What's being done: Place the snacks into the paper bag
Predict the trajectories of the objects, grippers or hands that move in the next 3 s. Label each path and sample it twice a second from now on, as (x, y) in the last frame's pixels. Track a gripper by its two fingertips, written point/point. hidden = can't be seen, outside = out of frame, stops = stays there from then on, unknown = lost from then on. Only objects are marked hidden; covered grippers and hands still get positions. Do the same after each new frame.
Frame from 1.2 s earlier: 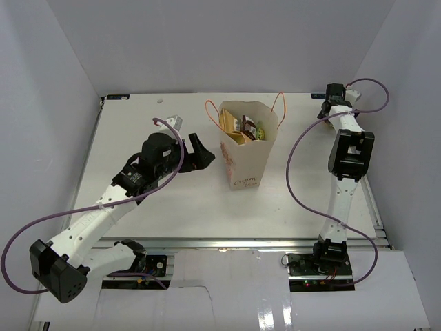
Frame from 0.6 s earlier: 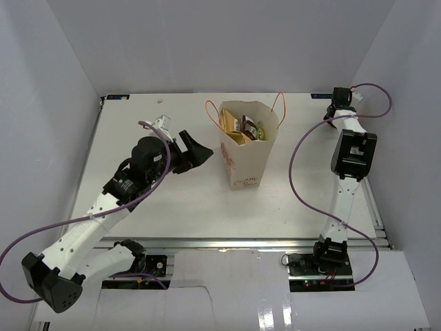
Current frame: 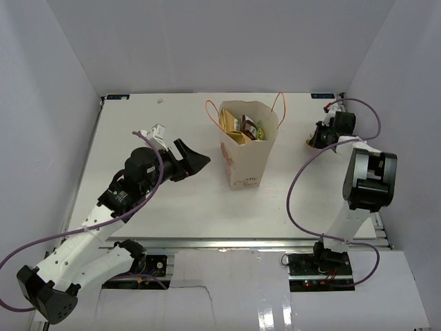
yellow snack packet: (315, 140) (285, 90) (254, 83) (250, 109) (252, 124) (256, 128) (256, 128)
robot's left gripper: (193, 164)/(209, 158) (198, 159)/(214, 157) (194, 162)/(210, 163) (191, 165)/(207, 166) (185, 165)/(202, 166) (174, 162)/(194, 162) (172, 172)/(193, 172)
robot's right gripper: (312, 142)/(312, 142) (305, 82)/(305, 82) (258, 97)/(258, 96) (261, 121)/(261, 121) (258, 127)/(269, 102) (316, 118)/(344, 109) (322, 152)/(349, 149)

